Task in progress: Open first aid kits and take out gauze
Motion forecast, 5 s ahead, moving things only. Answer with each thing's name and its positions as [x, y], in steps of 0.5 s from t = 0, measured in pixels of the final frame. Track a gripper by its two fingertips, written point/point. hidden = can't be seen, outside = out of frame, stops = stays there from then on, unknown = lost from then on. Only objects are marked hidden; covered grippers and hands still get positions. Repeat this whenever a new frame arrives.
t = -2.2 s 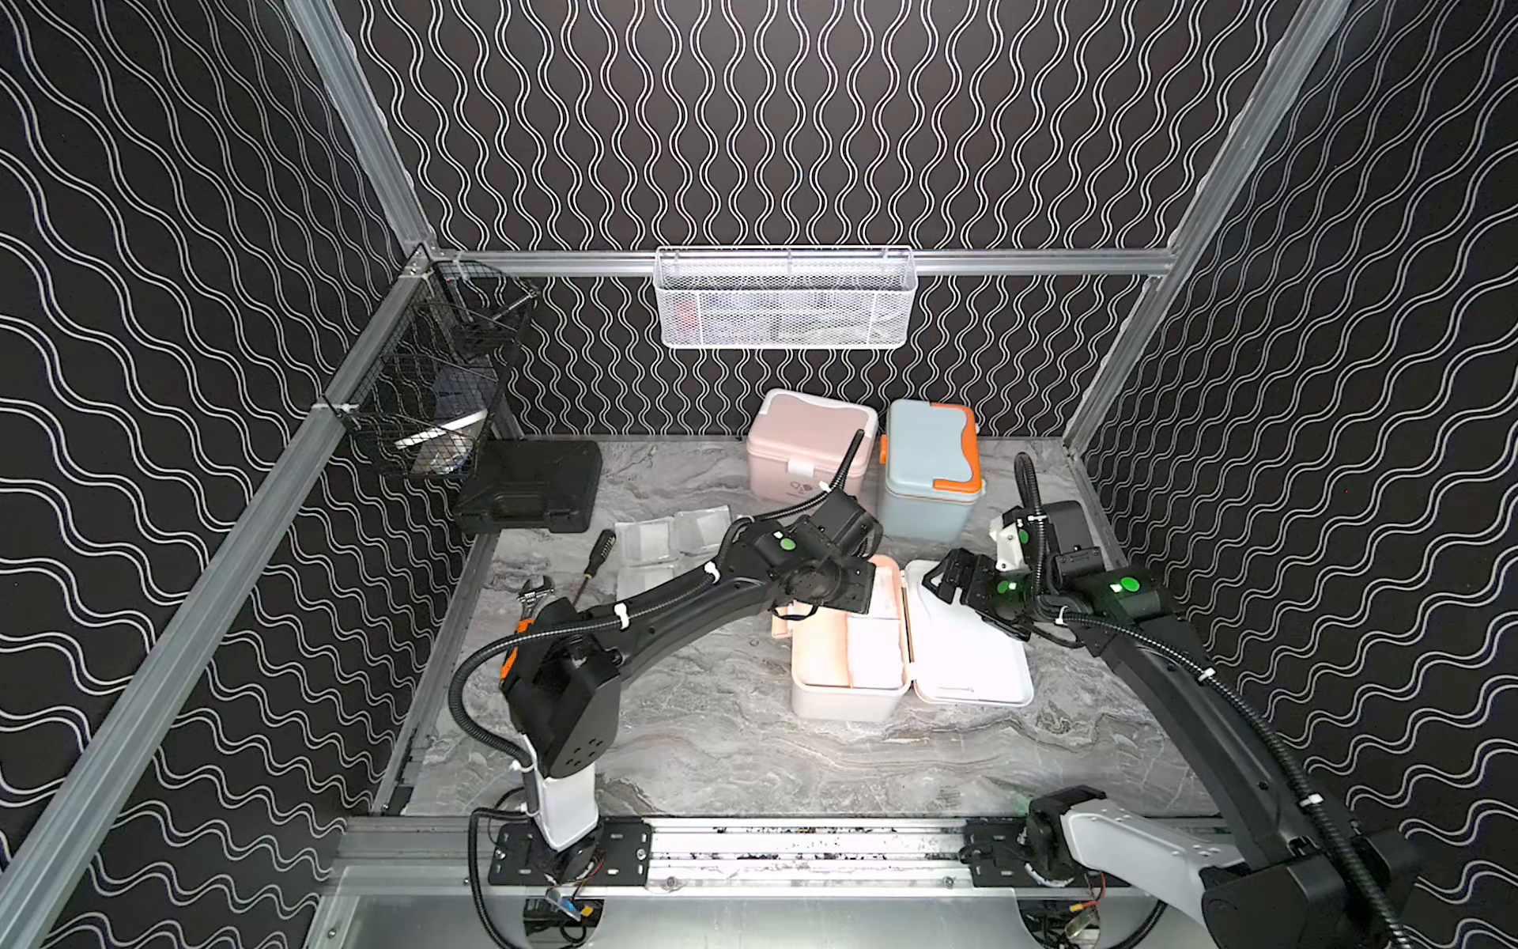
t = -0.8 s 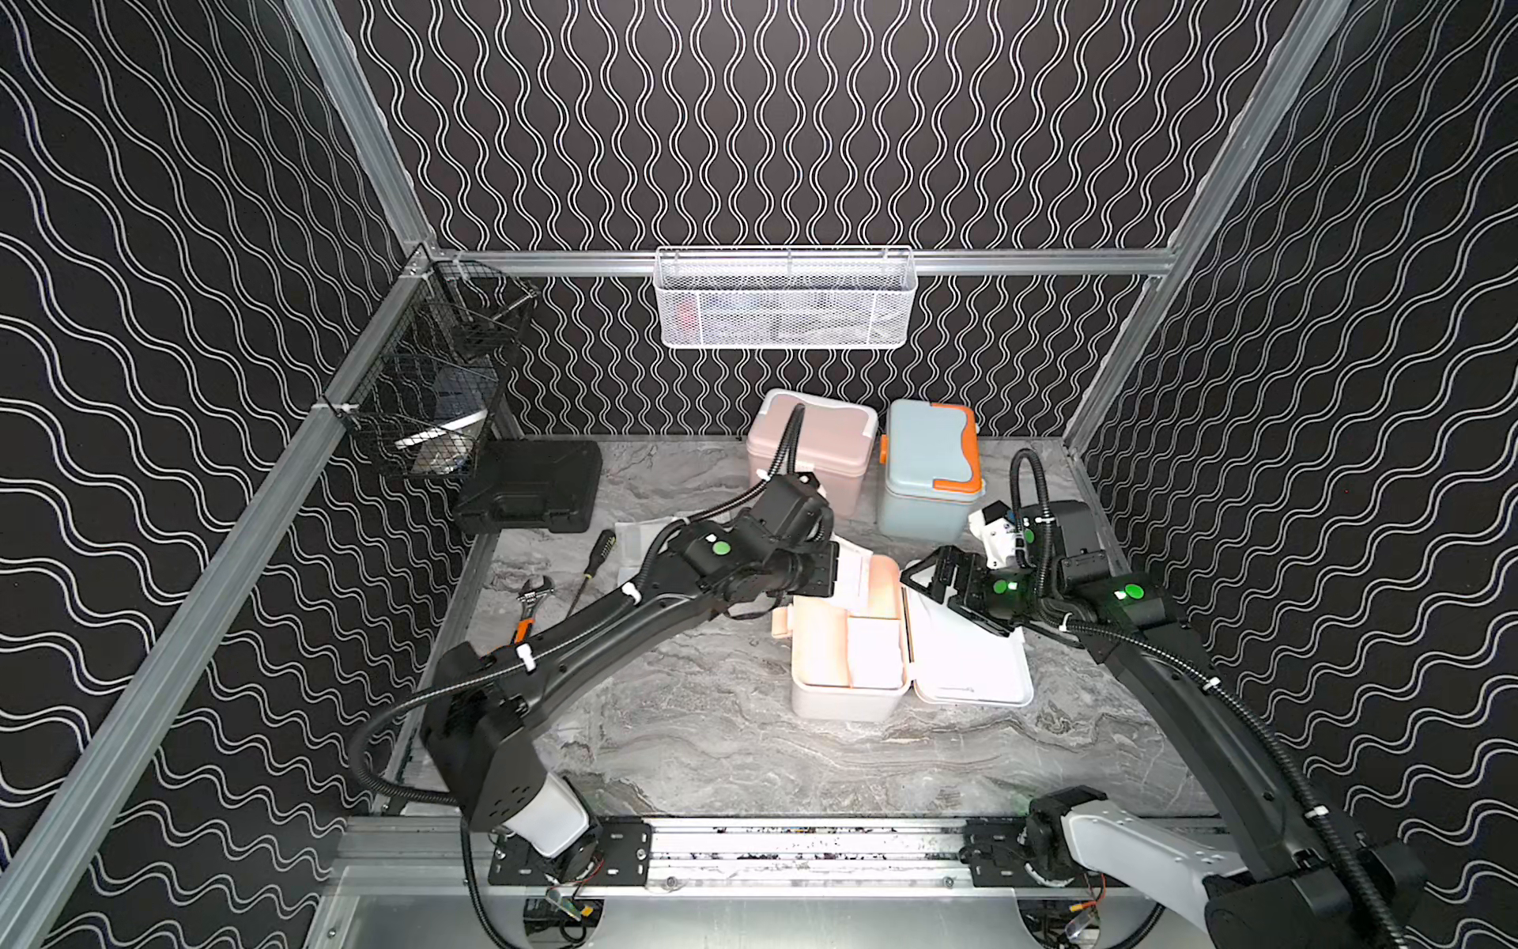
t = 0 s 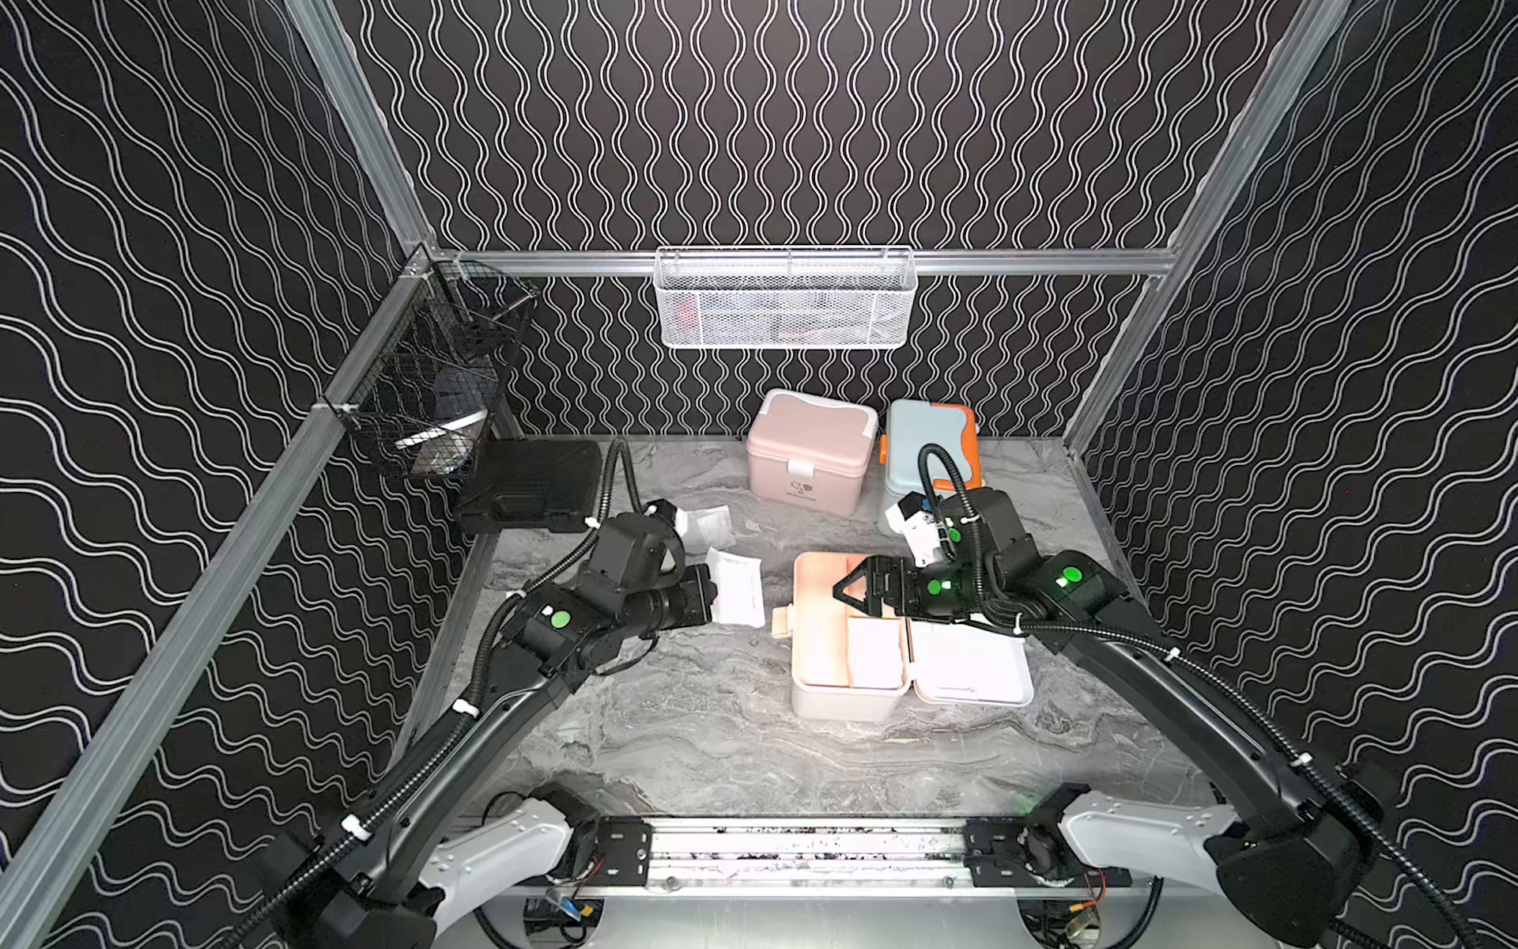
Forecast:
white gauze packet: [735, 588] [707, 641] [718, 644] [726, 636] hidden hidden hidden hidden hidden [726, 636] [726, 636]
white gauze packet: [875, 650] [875, 650] [875, 650] [875, 650] [875, 650] [875, 650] [875, 650] [874, 648] [863, 636] [827, 612] [773, 588]
robot's left gripper: [713, 590]/[716, 589] [689, 641]/[692, 640] [699, 642]/[702, 641] [696, 640]/[713, 633] [693, 616]/[750, 605] [791, 631]/[848, 646] [841, 651]/[865, 658] [854, 653]/[856, 653] [840, 629]/[843, 629] [810, 611]/[813, 611] [751, 592]/[754, 592]
robot's right gripper: [835, 592]/[883, 599] [811, 617]/[861, 619] [812, 618]/[862, 619] [814, 622]/[866, 623] [832, 609]/[884, 609] [891, 581]/[952, 591] [913, 587]/[975, 602] [908, 592]/[969, 607] [903, 591]/[963, 604] [876, 598]/[929, 606] [841, 611]/[885, 613]

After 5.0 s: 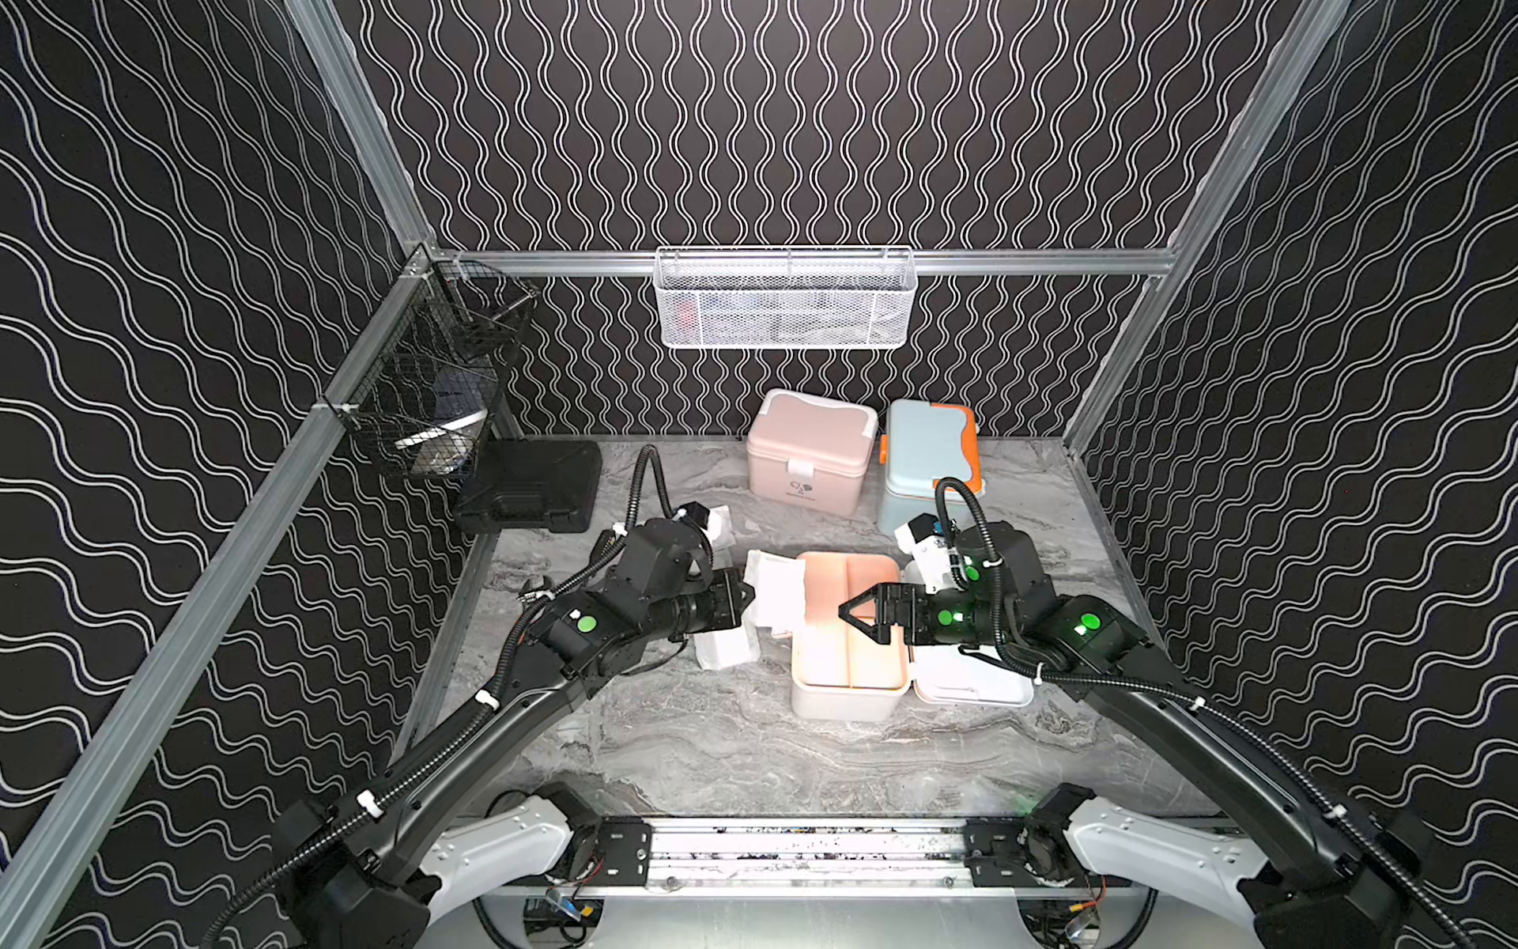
white gauze packet: [773, 588] [721, 584] [681, 593] [668, 614] [657, 633] [655, 641] [651, 647] hidden hidden hidden [650, 648]
robot's left gripper: [751, 592]/[754, 592] [702, 586]/[705, 585] [661, 596]/[663, 595] [644, 617]/[647, 616] [635, 630]/[638, 629] [632, 641]/[635, 640] [620, 639]/[639, 629] [618, 616]/[665, 594] [617, 626]/[671, 604] [686, 635]/[737, 625] [775, 662]/[830, 675]
robot's right gripper: [841, 611]/[885, 613] [801, 617]/[838, 618] [786, 616]/[822, 614] [792, 615]/[835, 611] [803, 615]/[850, 611] [806, 616]/[853, 612] [809, 620]/[855, 617] [795, 619]/[841, 618] [757, 628]/[807, 622] [827, 583]/[884, 591] [839, 584]/[873, 588]

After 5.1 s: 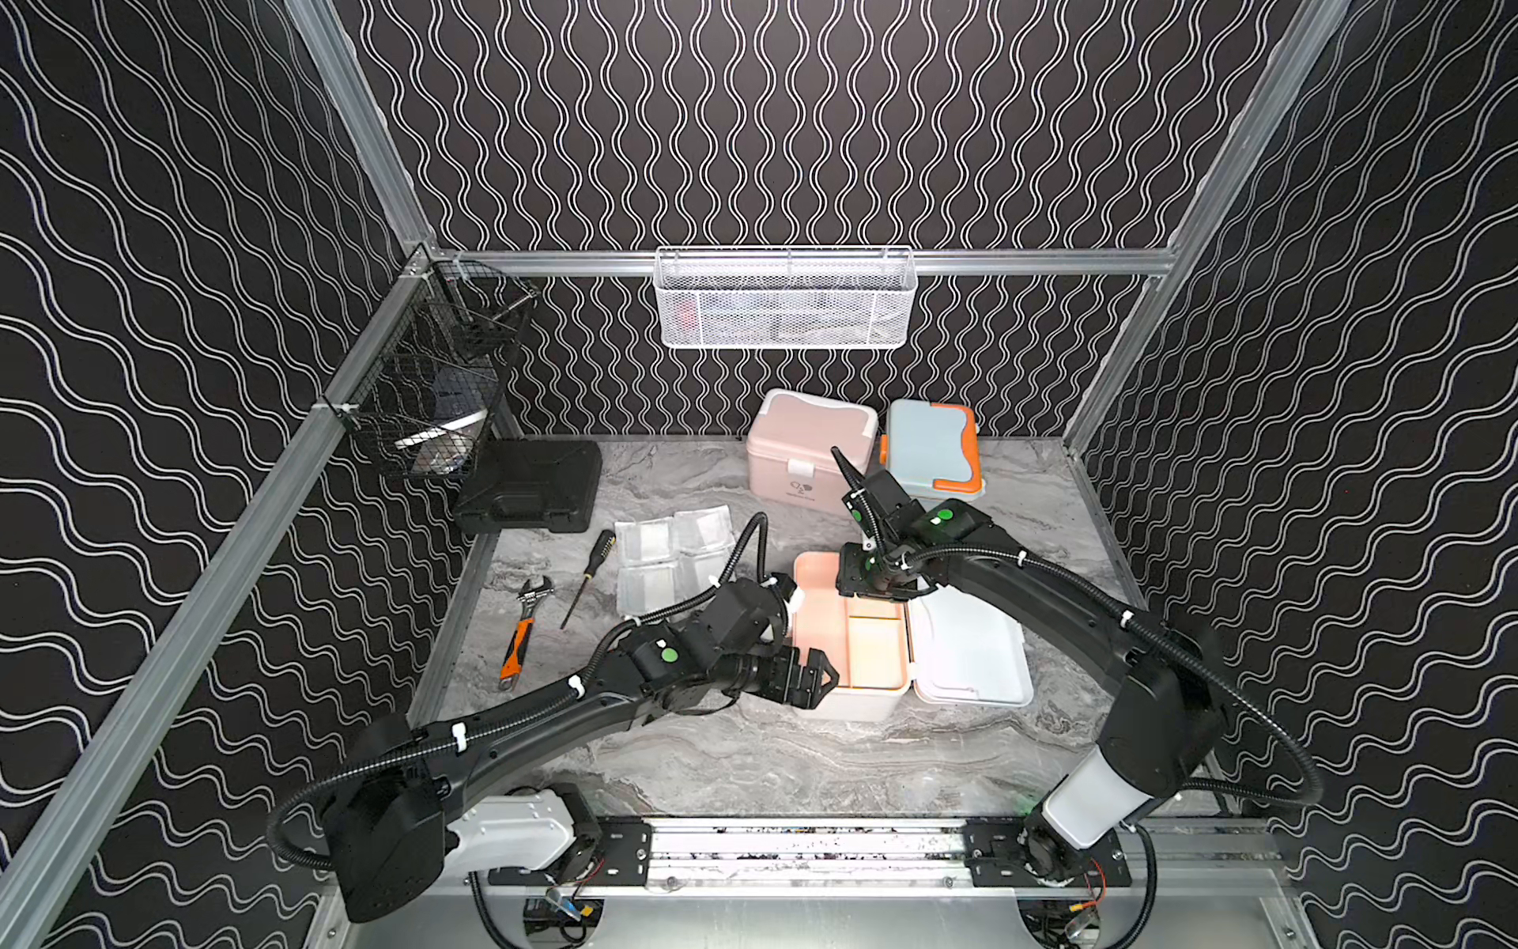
peach divided tray: [849, 622] [856, 625] [853, 626] [844, 628] [844, 633] [840, 633] [844, 625] [859, 613] [876, 603] [893, 593] [874, 607]
robot's left gripper: [784, 666]/[838, 681] [809, 680]/[864, 700] [770, 682]/[824, 700] [763, 679]/[818, 695] [761, 678]/[816, 694] [759, 674]/[815, 689] [750, 663]/[804, 679] [731, 628]/[778, 657] [699, 619]/[743, 657] [729, 624]/[789, 648] [691, 641]/[741, 631]
robot's right gripper: [838, 583]/[869, 587] [835, 601]/[855, 602] [840, 609]/[846, 609] [837, 608]/[838, 608] [841, 611]/[842, 611] [838, 607]/[840, 607] [831, 599]/[833, 599] [877, 558]/[878, 558] [1019, 543]/[1021, 543] [921, 547]/[922, 546] [825, 590]/[826, 590]

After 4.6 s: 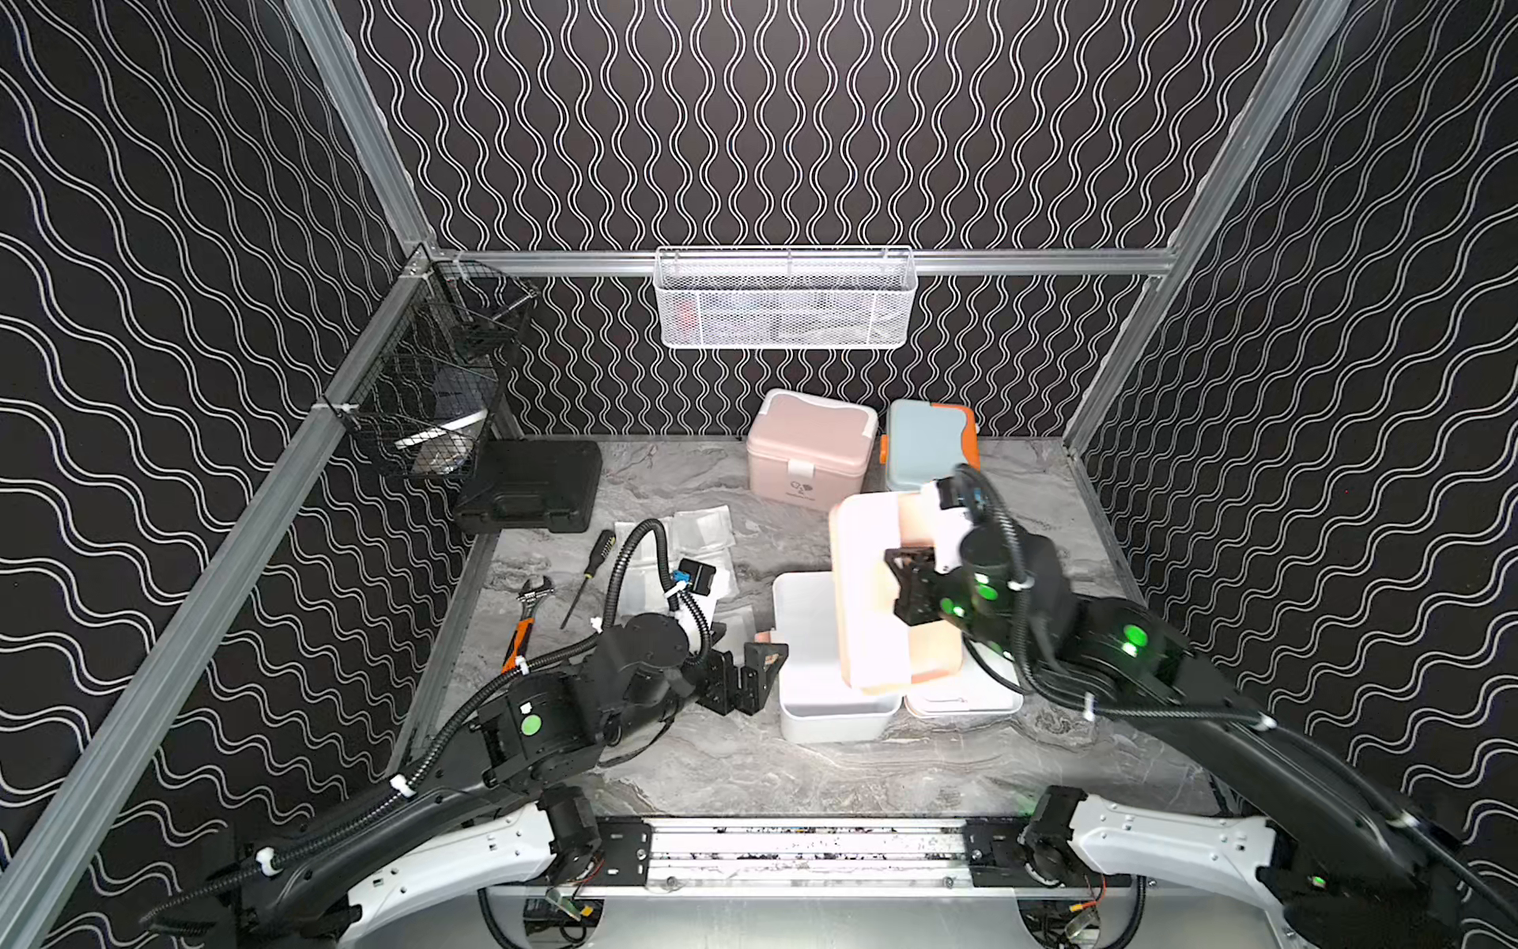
peach divided tray: [897, 591] [869, 611] [841, 632] stops
robot's left gripper: [726, 629]/[786, 649] [693, 647]/[740, 634] [703, 647]/[745, 632] [708, 645]/[749, 631] [710, 645]/[751, 630] [711, 642]/[751, 628] [753, 643]/[803, 643] [820, 649]/[883, 669] [820, 643]/[883, 662] [818, 646]/[878, 662] [831, 643]/[890, 659]
robot's right gripper: [888, 554]/[889, 554] [822, 595]/[824, 595] [830, 608]/[831, 608] [828, 620]/[830, 620] [827, 624]/[829, 624] [806, 616]/[849, 615] [828, 584]/[894, 586] [916, 557]/[976, 579] [972, 575]/[1023, 614] [981, 597]/[1017, 645] [964, 585]/[989, 632]

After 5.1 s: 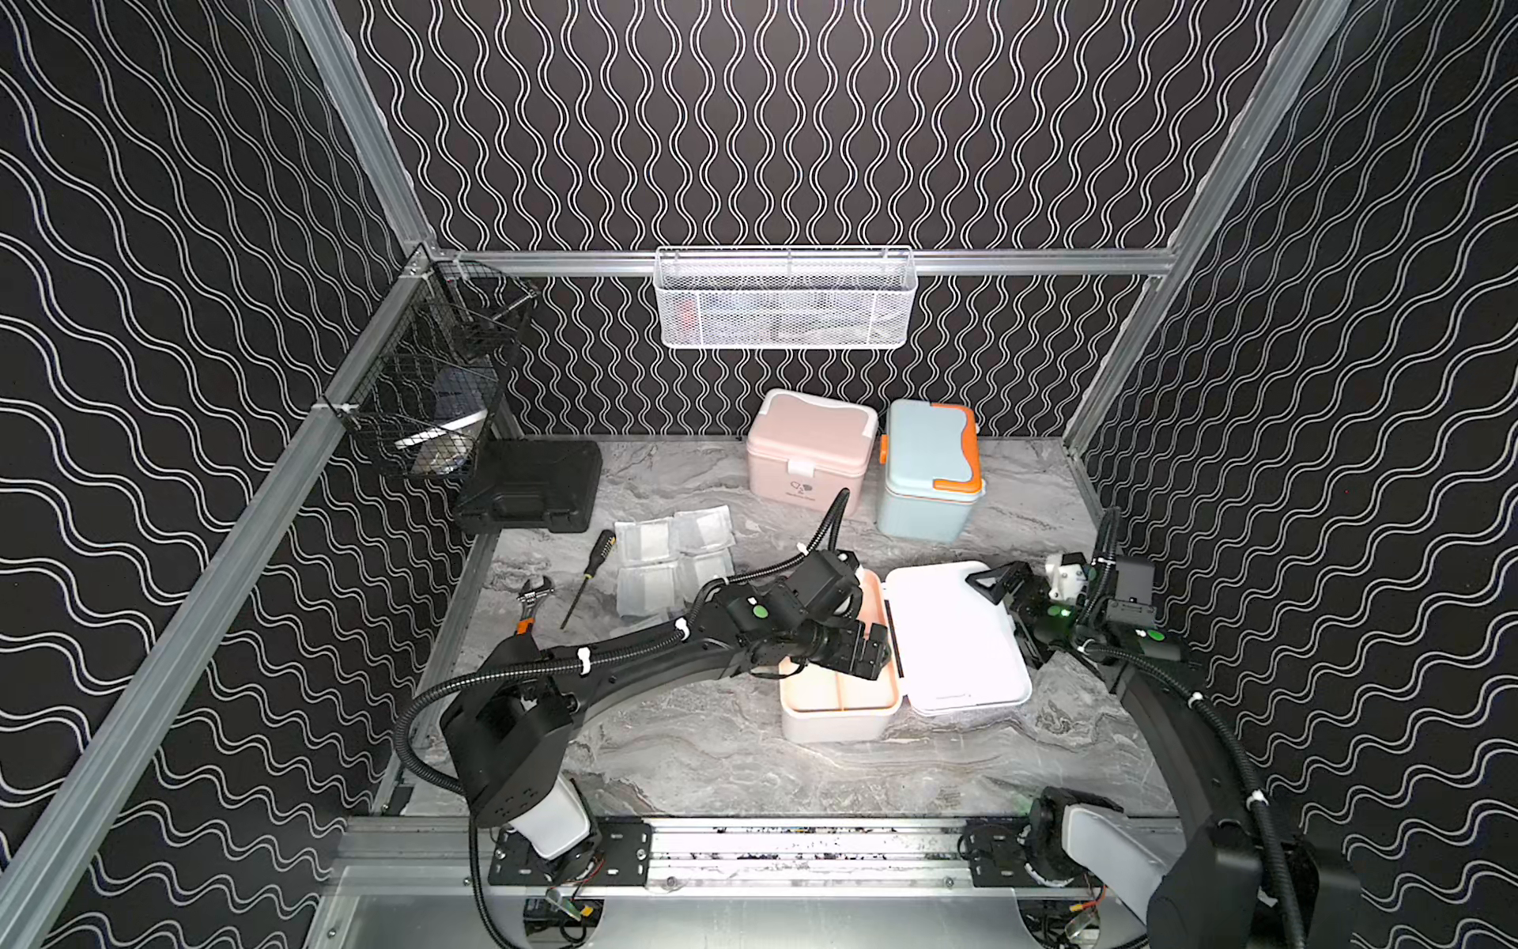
white first aid box with hinged lid: [899, 648] [906, 637] [886, 646] [867, 654] [857, 659] stops
robot's left gripper: [832, 643]/[890, 658] [845, 641]/[901, 656] [849, 651]/[904, 663] [802, 632]/[859, 642] [730, 629]/[789, 635] [741, 644]/[792, 643] [753, 674]/[799, 668] [800, 693]/[845, 692] [764, 686]/[807, 684] [764, 682]/[794, 666] [785, 661]/[799, 643]
robot's right gripper: [967, 579]/[992, 625] [977, 542]/[996, 588] [912, 543]/[936, 579] [883, 549]/[913, 582] [824, 587]/[863, 611] [847, 603]/[903, 617] [835, 611]/[890, 622] [843, 589]/[900, 597] [817, 619]/[866, 614] [827, 649]/[838, 647] [819, 645]/[828, 644]

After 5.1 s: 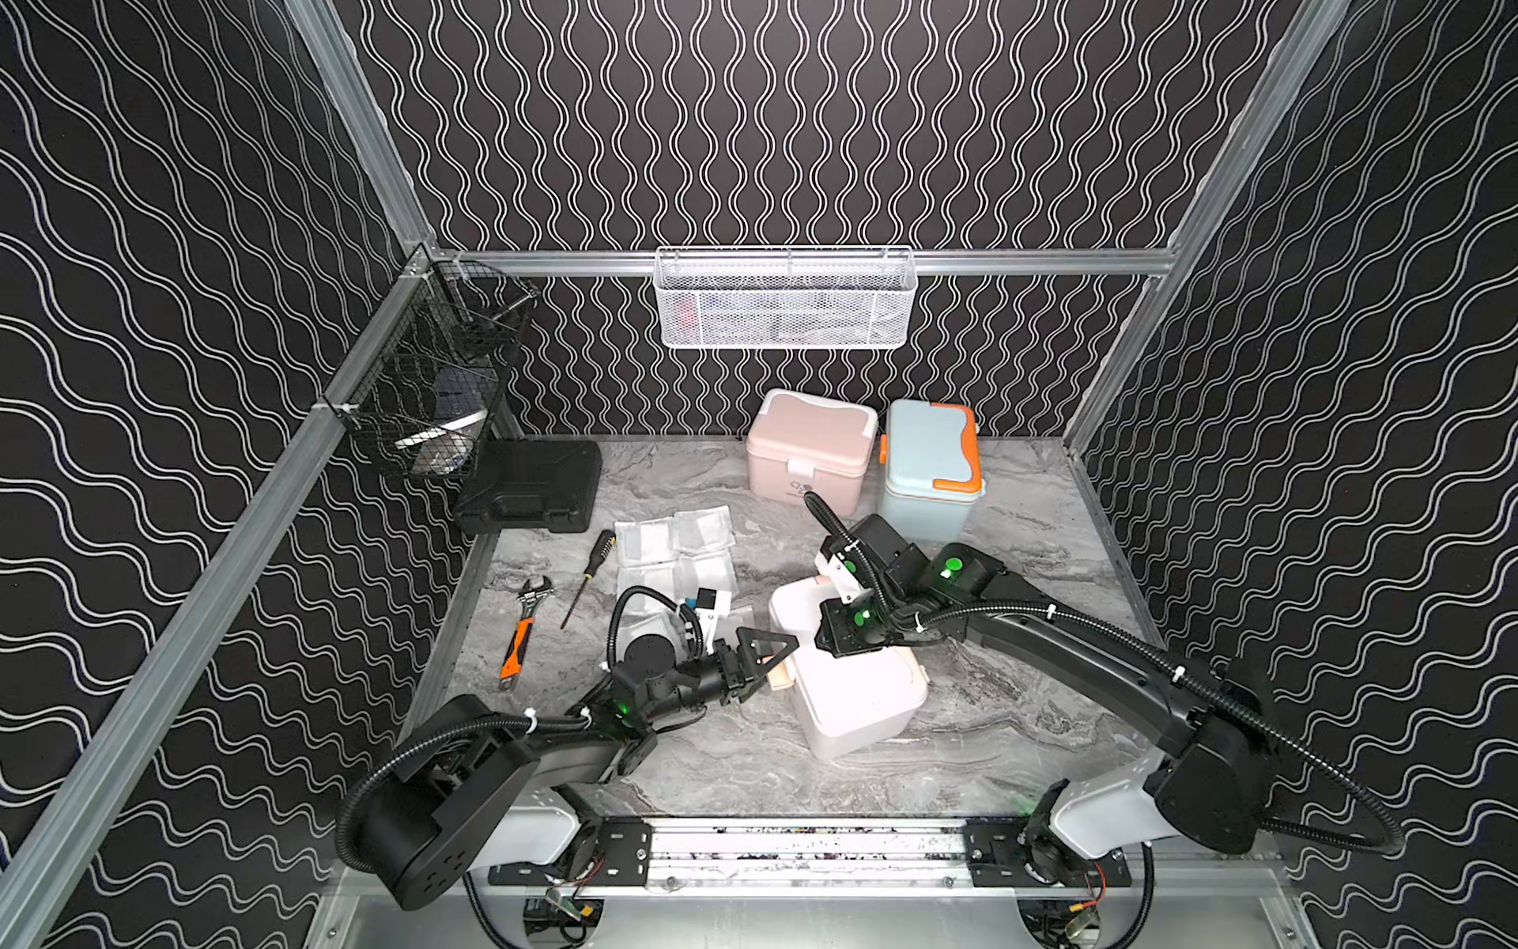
white first aid box with hinged lid: [849, 660] [851, 660] [851, 660] [851, 660] [851, 660] [851, 660] [856, 657] [858, 657] [862, 653] [850, 614] [847, 601]
robot's left gripper: [784, 662]/[797, 643] [777, 662]/[793, 644] [756, 649]/[779, 640] [779, 665]/[795, 666] [781, 655]/[801, 657] [778, 665]/[795, 668] [775, 659]/[802, 661] [781, 662]/[825, 665] [797, 656]/[838, 656] [788, 613]/[825, 604] [776, 591]/[821, 580]
robot's right gripper: [818, 645]/[828, 643] [817, 643]/[827, 641] [842, 628]/[857, 626] [873, 615]/[896, 616] [878, 622]/[901, 622] [878, 625]/[903, 626] [875, 625]/[909, 626] [881, 631]/[924, 635] [876, 637]/[914, 642] [862, 600]/[899, 608] [864, 577]/[918, 589]

